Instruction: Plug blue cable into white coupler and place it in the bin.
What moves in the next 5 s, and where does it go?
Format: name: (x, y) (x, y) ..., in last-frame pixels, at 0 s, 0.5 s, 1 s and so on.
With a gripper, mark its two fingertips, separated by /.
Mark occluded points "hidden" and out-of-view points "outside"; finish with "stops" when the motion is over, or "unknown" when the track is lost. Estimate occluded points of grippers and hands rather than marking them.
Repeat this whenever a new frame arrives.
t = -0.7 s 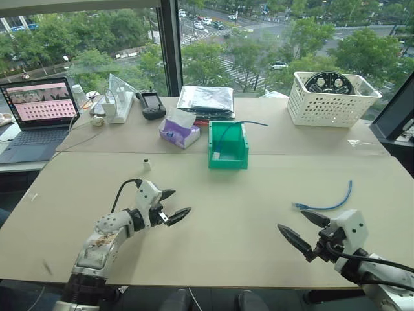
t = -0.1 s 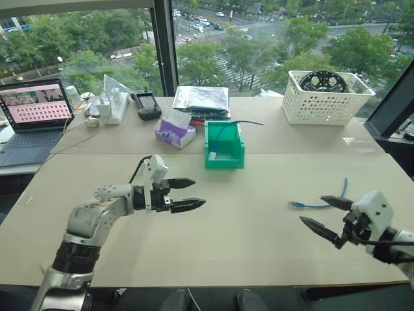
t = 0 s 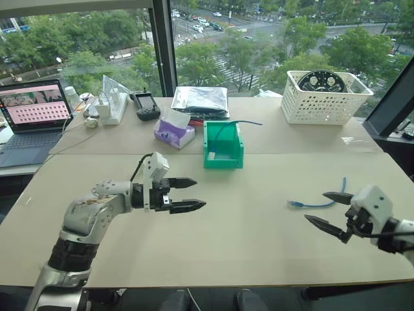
blue ethernet cable: (327, 203) (307, 201) (287, 198) (268, 202) (253, 212) (253, 212) (253, 212) (258, 206) (269, 200) (274, 202) (278, 200)
left gripper: (197, 183)/(206, 203) (193, 186)/(201, 209) (189, 189)/(196, 214) (187, 195)/(192, 223) (191, 202)/(193, 231) (204, 207)/(205, 229) (216, 213)/(217, 226) (231, 211)/(232, 219) (244, 206)/(246, 212) (247, 209)/(250, 215) (246, 210)/(250, 216)
right gripper: (322, 194)/(304, 215) (292, 195)/(280, 210) (262, 196)/(256, 206) (236, 202)/(234, 208) (220, 212)/(220, 224) (241, 206)/(236, 221) (261, 199)/(251, 218) (268, 206)/(255, 220) (257, 214)/(246, 217) (253, 203)/(248, 204) (254, 206)/(250, 207)

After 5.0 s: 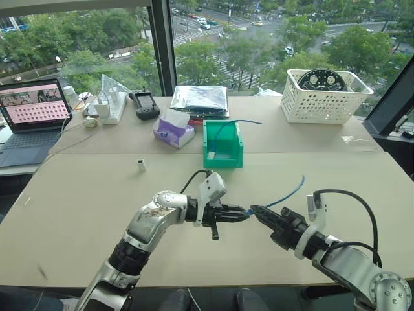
blue ethernet cable: (278, 200) (282, 172) (286, 145) (288, 136) (290, 139) (292, 143) (291, 155) (284, 170) (280, 182) (279, 184) (274, 183)
small white coupler: (145, 165) (145, 165) (145, 165) (153, 165) (172, 168) (191, 170) (217, 186) (233, 200) (243, 209) stops
left gripper: (246, 210)/(250, 216) (208, 199)/(210, 202) (169, 188)/(171, 187) (158, 180)/(160, 179) (175, 174)/(179, 176) (193, 169)/(197, 173) (219, 185)/(222, 190) (236, 198)/(237, 205) (246, 207)/(246, 215) stops
right gripper: (254, 206)/(250, 207) (259, 178)/(255, 179) (263, 150)/(260, 152) (265, 141)/(261, 142) (266, 145)/(262, 147) (268, 150)/(264, 152) (266, 165)/(262, 167) (260, 182)/(256, 184) (255, 195)/(251, 197) (254, 197)/(250, 199) (252, 198)/(248, 200)

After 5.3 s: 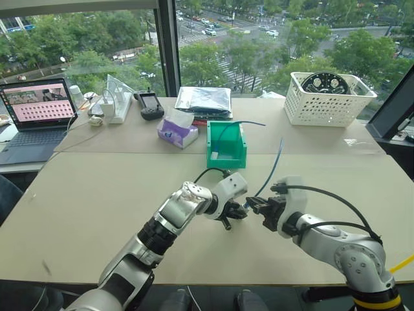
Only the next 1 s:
blue ethernet cable: (268, 179) (277, 182) (270, 96)
small white coupler: (243, 210) (248, 206) (236, 126)
left gripper: (245, 208)/(247, 215) (245, 192)/(259, 207) (205, 152)/(224, 170)
right gripper: (250, 198)/(246, 200) (260, 194)/(256, 196) (248, 110)/(245, 113)

